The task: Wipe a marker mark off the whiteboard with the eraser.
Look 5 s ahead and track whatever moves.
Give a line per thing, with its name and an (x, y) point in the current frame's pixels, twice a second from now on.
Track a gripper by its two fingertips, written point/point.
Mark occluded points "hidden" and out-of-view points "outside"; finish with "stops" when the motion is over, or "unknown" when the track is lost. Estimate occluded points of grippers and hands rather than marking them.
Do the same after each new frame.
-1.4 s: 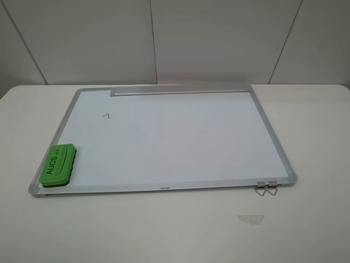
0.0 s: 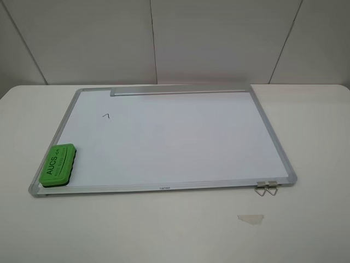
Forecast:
green whiteboard eraser: (58, 165) (58, 165) (58, 165) (58, 165) (58, 165) (58, 165) (56, 153) (51, 111) (61, 73) (96, 95) (111, 111)
black robot gripper: outside outside outside (26, 166)/(60, 155) (37, 168)/(67, 158) (44, 169)/(72, 159) (42, 158)/(71, 148) (36, 115)/(66, 106) (47, 73)/(76, 69) (86, 92)/(109, 95) (102, 108)/(122, 112)

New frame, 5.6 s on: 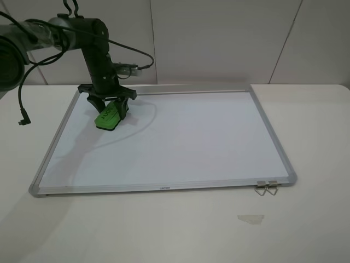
green whiteboard eraser: (112, 115) (91, 112) (94, 112) (122, 117) (113, 116) (92, 109) (74, 99) (59, 133) (61, 155) (61, 164) (61, 165)
black robot gripper: (103, 113)/(122, 118) (82, 112)/(102, 114) (84, 111)/(104, 115) (113, 115)/(133, 121) (105, 114)/(124, 119) (81, 108)/(104, 112) (62, 100)/(89, 101) (45, 135)/(76, 133) (47, 157)/(78, 154) (47, 167)/(77, 163) (40, 158)/(70, 156)

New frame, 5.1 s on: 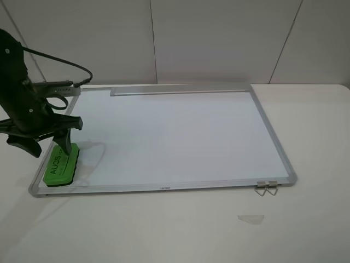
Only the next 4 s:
black robot gripper: (38, 157)/(69, 155) (0, 140)/(28, 141) outside outside outside outside outside outside outside

